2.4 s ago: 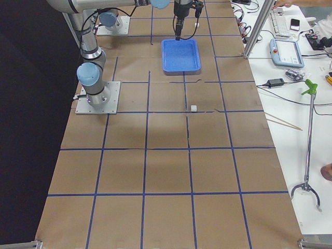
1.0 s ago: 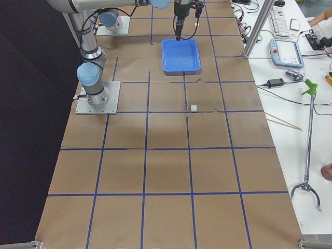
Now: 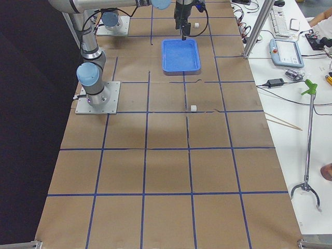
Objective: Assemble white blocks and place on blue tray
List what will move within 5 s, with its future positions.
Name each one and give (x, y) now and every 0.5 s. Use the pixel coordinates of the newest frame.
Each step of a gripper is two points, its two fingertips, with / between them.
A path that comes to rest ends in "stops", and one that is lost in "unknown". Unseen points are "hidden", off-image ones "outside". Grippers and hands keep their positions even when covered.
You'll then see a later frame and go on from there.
small white block: (197, 25) hidden hidden hidden (197, 25) (194, 28) (191, 32) (188, 36) (184, 42) (180, 49) (178, 53)
robot's left gripper: outside (191, 2)/(193, 8) (194, 15)/(196, 20) (196, 21)/(198, 27) (197, 24)/(198, 27) (198, 24)/(198, 26) (197, 28)/(196, 30) (190, 35)/(186, 37) (186, 43)/(182, 43) (182, 52)/(178, 51) (180, 55)/(175, 55)
robot's right gripper: (178, 30)/(183, 40) (180, 33)/(191, 41) (184, 41)/(198, 47) (190, 59)/(206, 62) (196, 79)/(212, 79) (197, 94)/(212, 93) (196, 101)/(210, 99) (194, 104)/(208, 103) (188, 105)/(202, 105) (186, 107)/(199, 107) (186, 108)/(199, 108)

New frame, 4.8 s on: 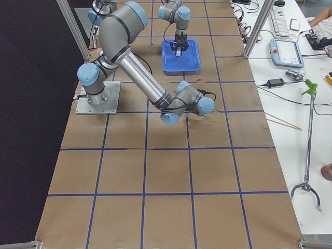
robot's left gripper: (181, 54)/(176, 54) (180, 55)/(174, 55) (182, 42)/(170, 42) (173, 14)/(161, 15) (172, 0)/(161, 2) outside outside stops
robot's right gripper: (186, 108)/(199, 108) (188, 108)/(198, 109) (191, 108)/(197, 108) (196, 103)/(201, 103) (196, 82)/(201, 81) (190, 60)/(195, 60) (184, 53)/(188, 53) (180, 56)/(184, 56) (178, 57)/(183, 56) stops

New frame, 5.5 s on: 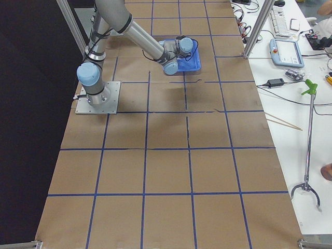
robot's right gripper: (177, 57)/(181, 57) (176, 57)/(180, 57) (175, 57)/(179, 57) (175, 56)/(179, 56) (175, 56)/(179, 56) (175, 56)/(179, 56) (174, 56)/(180, 56) (172, 54)/(183, 56) (177, 52)/(188, 56) (181, 51)/(192, 57) (188, 49)/(196, 58)

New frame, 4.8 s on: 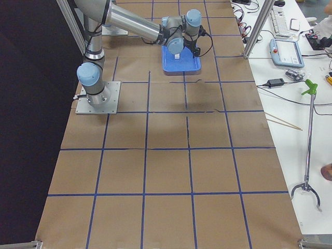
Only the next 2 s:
robot's right gripper: (185, 49)/(194, 57) (188, 48)/(195, 58) (184, 42)/(187, 53) (178, 32)/(178, 42) (175, 30)/(176, 40)

